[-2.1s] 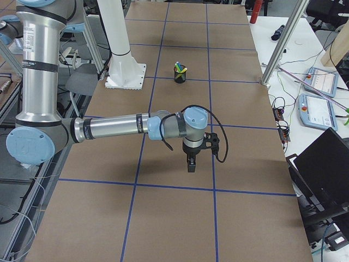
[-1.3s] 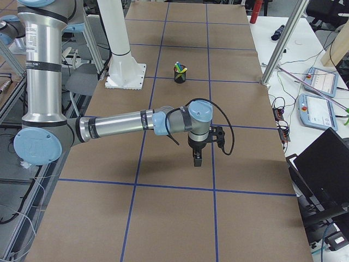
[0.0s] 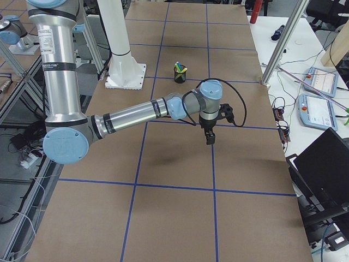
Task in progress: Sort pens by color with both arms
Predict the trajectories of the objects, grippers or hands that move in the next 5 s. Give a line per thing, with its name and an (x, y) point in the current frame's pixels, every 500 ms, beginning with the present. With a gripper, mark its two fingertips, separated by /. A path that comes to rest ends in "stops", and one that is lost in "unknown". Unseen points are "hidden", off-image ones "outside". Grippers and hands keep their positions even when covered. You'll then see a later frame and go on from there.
robot's left gripper: (206, 0)/(205, 3) (207, 11)/(207, 13) (203, 26)/(203, 27) (194, 40)/(195, 42) (184, 53)/(185, 56) (181, 59)/(181, 61) (177, 62)/(178, 64) stops

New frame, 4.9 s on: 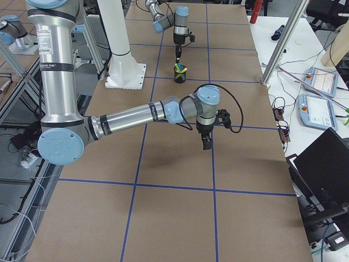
blue pen: (181, 70) (181, 67) (181, 63) (185, 58) (193, 57) (207, 63) (222, 68) (228, 76) (226, 83) (222, 87) (221, 88)
robot's left gripper: (177, 63)/(178, 64) (178, 61)/(179, 62) (178, 56)/(178, 56) (178, 49)/(179, 50) (187, 47)/(187, 47) (201, 49)/(201, 49) (215, 60)/(215, 60) (222, 73)/(223, 73) (217, 81)/(217, 82) (214, 84)/(214, 85) (214, 79)/(214, 83)

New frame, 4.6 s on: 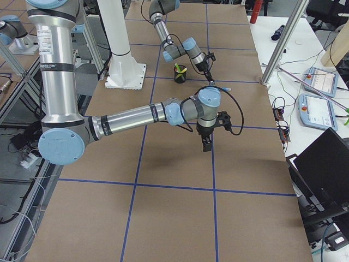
robot's left gripper: (213, 83)/(214, 85) (214, 77)/(215, 81) (210, 67)/(211, 71) (201, 47)/(200, 51) (201, 30)/(198, 35) (198, 25)/(195, 31) stops
robot's right gripper: (201, 135)/(205, 151) (201, 135)/(206, 150) (201, 135)/(206, 150) (203, 131)/(207, 146) (204, 112)/(205, 126) (200, 87)/(199, 101) (189, 69)/(185, 81) (181, 64)/(174, 75) (180, 65)/(173, 74) (179, 67)/(175, 72) (177, 69)/(175, 72)

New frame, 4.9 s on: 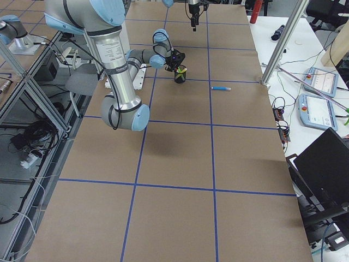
red and white marker: (179, 74) (179, 72) (179, 70) (181, 67) (187, 63) (193, 59) (205, 61) (220, 67) (229, 72) (229, 75) (227, 77)
robot's right gripper: (177, 69)/(175, 72) (177, 69)/(176, 71) (179, 65)/(177, 68) (177, 60)/(176, 62) (177, 55)/(176, 57) (190, 55)/(188, 57) (205, 59)/(203, 61) (220, 64)/(218, 66) (227, 69)/(225, 71) (224, 74)/(222, 76) (222, 73)/(220, 75)

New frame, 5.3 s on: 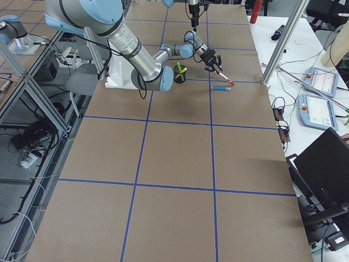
robot's left gripper: (198, 26)/(195, 32) (198, 26)/(195, 32) (198, 26)/(196, 32) (196, 32)/(196, 37) (190, 42)/(190, 48) (185, 52)/(186, 58) (185, 57)/(186, 63) (182, 62)/(182, 66) (180, 64)/(179, 67) stops
robot's right gripper: (222, 72)/(219, 74) (223, 63)/(216, 72) (220, 60)/(212, 70) (213, 64)/(208, 74) (207, 69)/(204, 80) (203, 73)/(201, 84) stops

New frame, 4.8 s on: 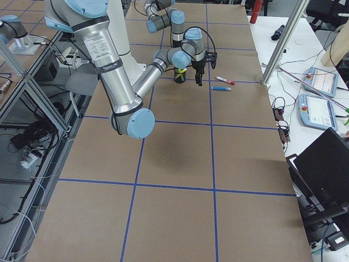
green pen: (181, 71) (181, 71) (180, 70) (180, 70) hidden hidden hidden hidden hidden (223, 62) (226, 65)
robot's left gripper: (179, 64)/(179, 67) (179, 64)/(179, 67) (178, 65)/(178, 67) (178, 65)/(178, 66) (178, 63)/(177, 64) (178, 57)/(178, 58) (182, 49)/(182, 50) (189, 44)/(189, 45) (201, 48)/(201, 49) (214, 54)/(214, 55) (224, 63)/(225, 64)

